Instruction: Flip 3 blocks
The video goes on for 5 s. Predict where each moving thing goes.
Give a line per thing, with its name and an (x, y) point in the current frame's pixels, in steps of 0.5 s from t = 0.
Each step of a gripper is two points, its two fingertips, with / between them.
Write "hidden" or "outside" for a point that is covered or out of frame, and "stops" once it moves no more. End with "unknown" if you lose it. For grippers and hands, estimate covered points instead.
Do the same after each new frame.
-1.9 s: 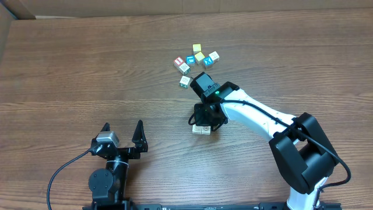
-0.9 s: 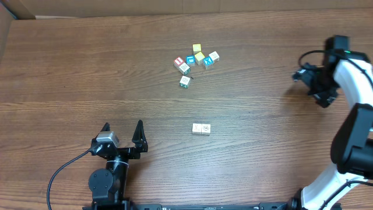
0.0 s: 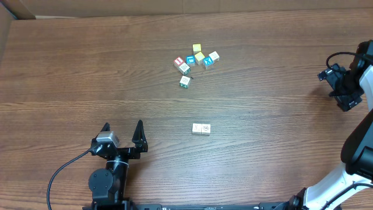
robot's left gripper: (111, 124)/(139, 122) (111, 124)/(139, 122) (111, 124)/(139, 122) (114, 123)/(142, 124) (101, 101)/(135, 100) (139, 85)/(152, 82) (155, 92)/(163, 90) (152, 87)/(170, 85) (164, 89)/(178, 88) (178, 76)/(191, 76) (181, 81)/(188, 81)

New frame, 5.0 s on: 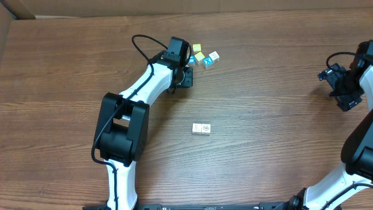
wooden block with green Z: hidden (174, 96) (176, 117) (164, 133) (161, 135) (161, 135) (165, 134) (166, 134) (166, 134) (170, 133) (178, 131)
robot's left gripper: (181, 81)/(188, 81) (174, 93)/(181, 93) (175, 118)/(181, 118) (170, 122)/(186, 122) (155, 124)/(173, 123) (154, 139)/(169, 138) (163, 133)/(176, 131) (163, 122)/(175, 118) (154, 117)/(156, 117) (159, 140)/(159, 140) (172, 133)/(172, 133)

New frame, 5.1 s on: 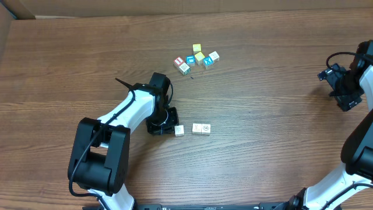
wooden block with green Z: (180, 131) (181, 130) (181, 130) (182, 130) (183, 130) (185, 129) (186, 128) (188, 129) (188, 129) stops
robot's left gripper: (173, 132)/(173, 132) (175, 129)/(175, 129) (175, 136)/(175, 136) (176, 136)/(176, 136) (177, 135)/(177, 135) (179, 130)/(179, 130) (180, 127)/(180, 127) (182, 127)/(182, 127) (179, 131)/(179, 131) (182, 140)/(183, 140) (184, 138)/(184, 138)

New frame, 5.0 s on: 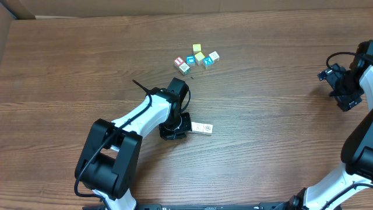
robot's left gripper: (184, 137)/(184, 137) (179, 125)/(179, 125) (175, 106)/(175, 106) (175, 103)/(175, 103) (173, 110)/(173, 110) (175, 117)/(175, 117) (176, 118)/(176, 118) (168, 117)/(168, 117) (171, 119)/(171, 119) (176, 121)/(176, 121) (177, 121)/(178, 121)
robot's right gripper: (321, 81)/(338, 103) (321, 81)/(338, 103) (321, 81)/(338, 103) (321, 81)/(338, 103) (321, 81)/(338, 103) (322, 78)/(339, 100) (298, 80)/(298, 81) (251, 96)/(251, 96) (224, 121)/(224, 121) (222, 129)/(222, 129) (221, 129)/(221, 129)

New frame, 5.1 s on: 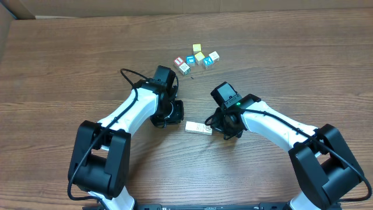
robot's left gripper: (179, 121)/(179, 121) (181, 122)/(181, 122) (181, 124)/(181, 124) (182, 124)/(182, 124) (182, 127)/(183, 127) (183, 128)/(183, 128) (183, 128)/(183, 128) (173, 128)/(173, 128) (173, 129)/(173, 129) (179, 127)/(179, 127) (182, 126)/(182, 126)
robot's right gripper: (220, 129)/(220, 129) (217, 128)/(217, 128) (217, 128)/(217, 128) (217, 129)/(217, 129) (214, 127)/(214, 127) (212, 125)/(212, 125) (215, 127)/(215, 127) (216, 127)/(216, 127) (216, 128)/(216, 128) (213, 129)/(213, 129) (213, 128)/(213, 128)

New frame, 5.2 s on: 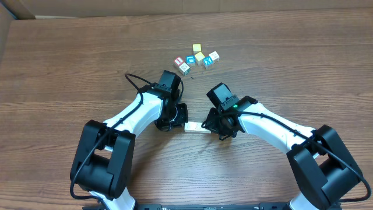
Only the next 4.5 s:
white block with letter L: (198, 127) (196, 128) (191, 128) stops
white block with round picture: (206, 128) (204, 131) hidden hidden hidden hidden (190, 138) stops
robot's left gripper: (183, 124)/(183, 124) (184, 119)/(184, 119) (185, 113)/(185, 113) (186, 114)/(186, 114) (181, 110)/(181, 110) (167, 119)/(167, 119) (176, 139)/(176, 139) (182, 139)/(182, 139) stops
robot's right gripper: (213, 128)/(213, 128) (210, 132)/(210, 132) (191, 144)/(191, 144) (191, 147)/(192, 147) (194, 148)/(194, 148) (202, 134)/(202, 134) (209, 120)/(209, 120) stops

